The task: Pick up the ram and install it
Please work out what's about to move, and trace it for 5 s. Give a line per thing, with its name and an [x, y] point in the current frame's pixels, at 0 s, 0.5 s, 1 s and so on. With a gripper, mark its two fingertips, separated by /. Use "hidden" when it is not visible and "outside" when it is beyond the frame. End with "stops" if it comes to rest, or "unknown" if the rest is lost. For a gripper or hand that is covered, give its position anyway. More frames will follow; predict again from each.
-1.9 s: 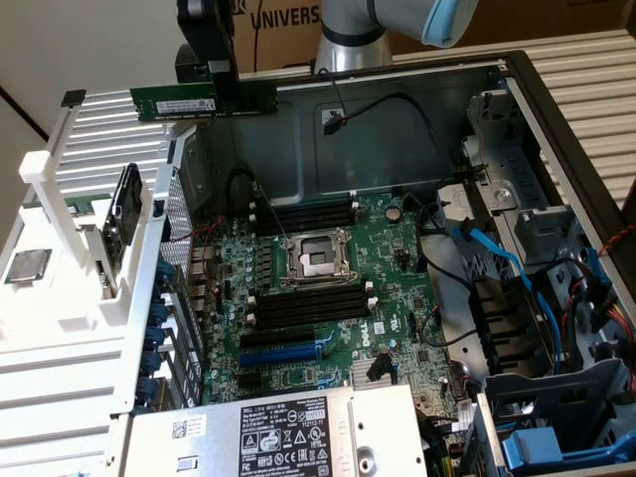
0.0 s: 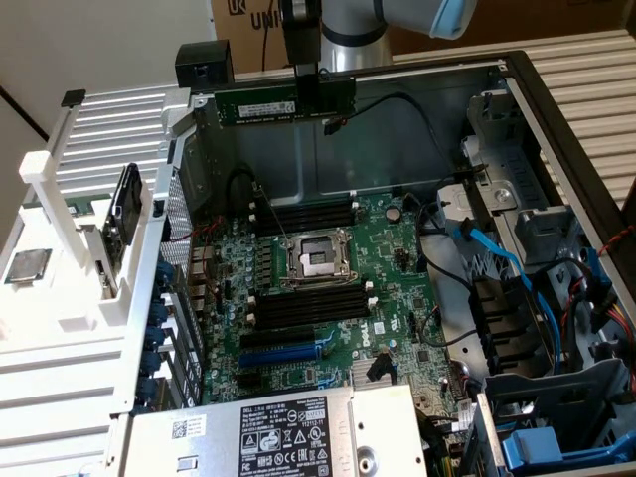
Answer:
green RAM stick: [286, 102] [290, 114] [295, 126] [298, 136] [298, 138] [299, 139] [299, 141] [299, 144] [298, 149] [298, 154] [297, 159]
black robot gripper: [309, 102]/[309, 96] [313, 114]/[313, 108] [318, 125]/[317, 119] [321, 134]/[320, 128] [321, 136]/[320, 130] [322, 137]/[321, 131] [322, 139]/[321, 133] [321, 142]/[321, 136] [320, 147]/[320, 141] [320, 152]/[319, 146] [319, 157]/[318, 151]

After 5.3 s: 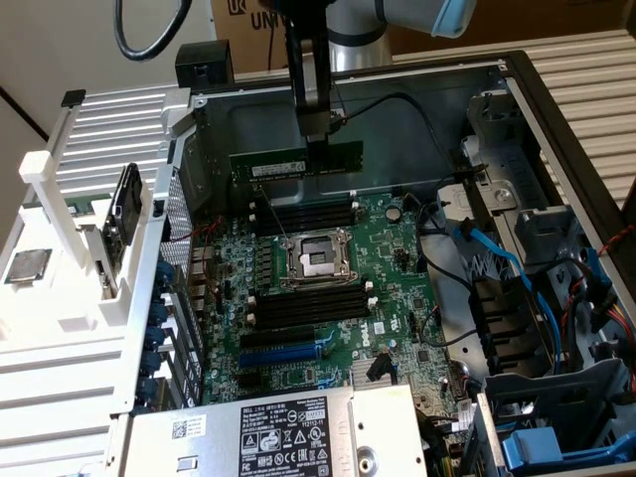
green RAM stick: [297, 162] [300, 173] [303, 185] [306, 196] [309, 208] [311, 214] [311, 225] [312, 236] [312, 245] [313, 254] [313, 263]
black robot gripper: [318, 160]/[318, 154] [321, 171]/[321, 166] [323, 183]/[323, 177] [326, 194]/[326, 189] [329, 206]/[329, 201] [331, 212]/[331, 208] [331, 222]/[331, 217] [331, 234]/[331, 229] [331, 243]/[331, 238] [331, 252]/[331, 247] [332, 261]/[331, 256]

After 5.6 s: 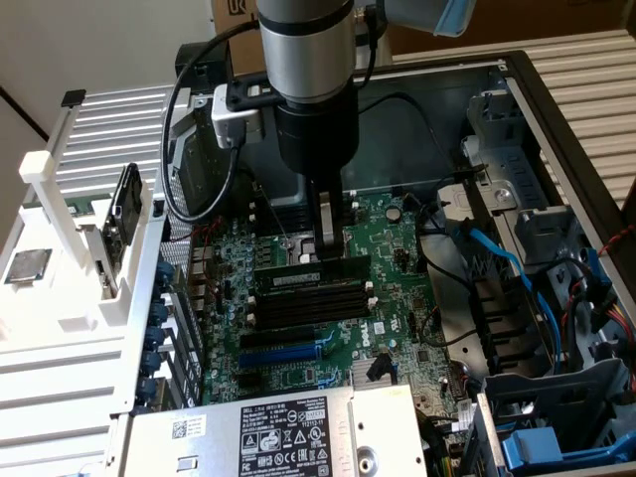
green RAM stick: [313, 274] [313, 278] [313, 281] [313, 284] [312, 288] [311, 291] stops
black robot gripper: [332, 272]/[331, 267] [332, 276]/[331, 271] [333, 280]/[332, 275] [333, 283]/[332, 278] [331, 287]/[330, 282] [330, 290]/[329, 285] [329, 290]/[328, 285] stops

